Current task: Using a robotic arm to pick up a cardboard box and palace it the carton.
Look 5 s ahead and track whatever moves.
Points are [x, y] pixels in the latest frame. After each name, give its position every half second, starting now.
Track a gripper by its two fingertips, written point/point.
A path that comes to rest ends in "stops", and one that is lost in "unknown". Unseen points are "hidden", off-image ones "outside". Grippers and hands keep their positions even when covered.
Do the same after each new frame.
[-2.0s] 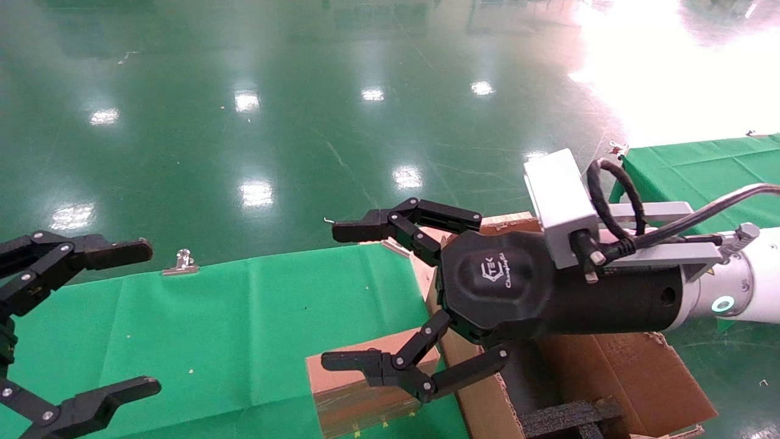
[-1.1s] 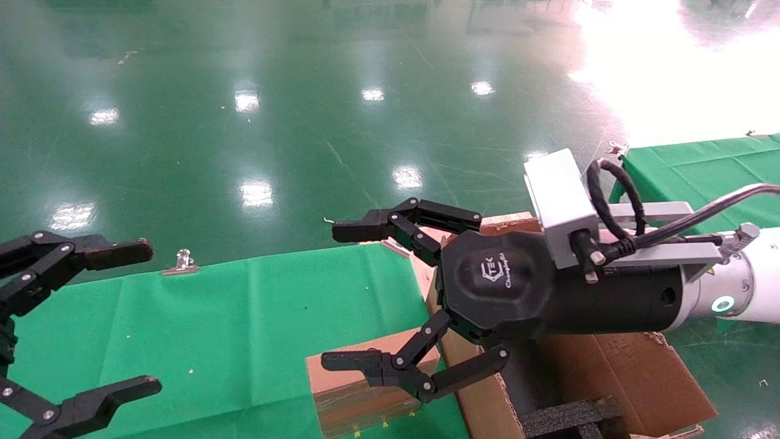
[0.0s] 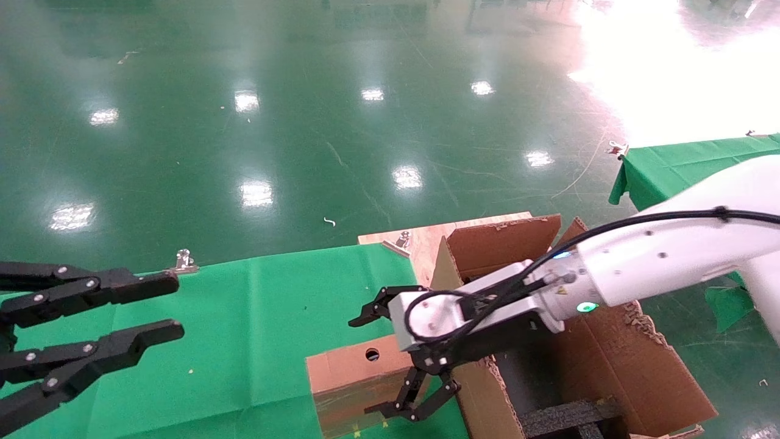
small brown cardboard box: [370, 383] [370, 383] [370, 383] [370, 382] [369, 377] [375, 329] [428, 287] [493, 250] [558, 213] [601, 269] [616, 300]
robot's left gripper: [86, 354]/[82, 298] [91, 332]/[89, 316] [91, 331]/[89, 316] [86, 354]/[82, 297] [70, 385]/[65, 279] [60, 399]/[55, 273] stops
robot's right gripper: [370, 403]/[355, 335] [381, 395]/[359, 337] [390, 390]/[364, 337] [387, 387]/[365, 341] [379, 380]/[366, 352] [381, 336]/[374, 319] [399, 230]/[392, 211] [456, 198]/[451, 179] [566, 210]/[565, 192] [611, 260]/[614, 245] [625, 283]/[635, 273]

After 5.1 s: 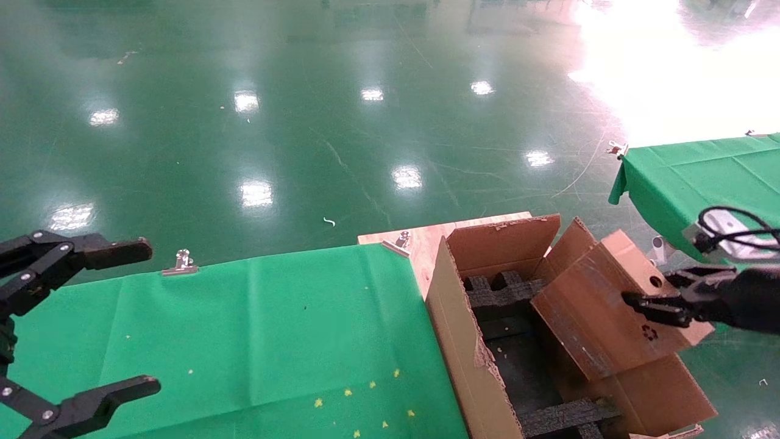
small brown cardboard box: [619, 306] [619, 309] [613, 326] [610, 325] [601, 325] [591, 332] [581, 342] [573, 348] [569, 349] stops
robot's right gripper: [627, 288]/[637, 279] [629, 295]/[640, 287] [622, 309]/[633, 302] [617, 307]/[630, 302] [607, 305]/[620, 301] [595, 316]/[608, 312] [578, 329]/[590, 325] [565, 339]/[576, 336] [560, 341]/[571, 337] [557, 341]/[573, 336] [552, 342]/[581, 333]

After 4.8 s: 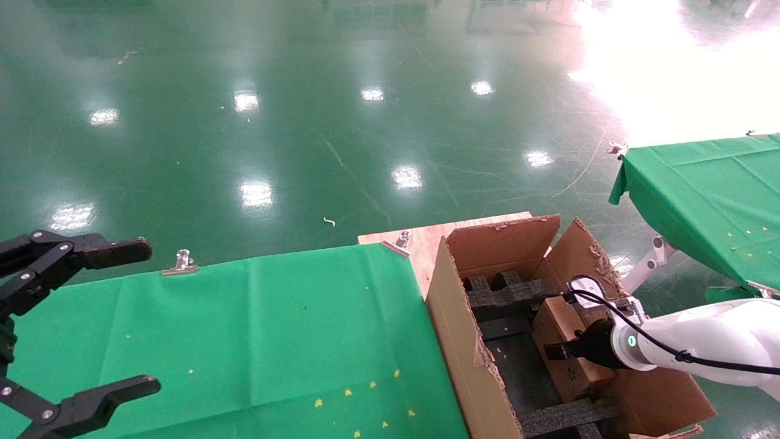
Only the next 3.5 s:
robot's right gripper: [554, 342]/[578, 334] [548, 332]/[583, 322] [517, 272]/[555, 260] [445, 238]/[480, 222] [424, 240]/[459, 221] [395, 259]/[426, 232] [361, 283]/[387, 242] [334, 312]/[351, 247]

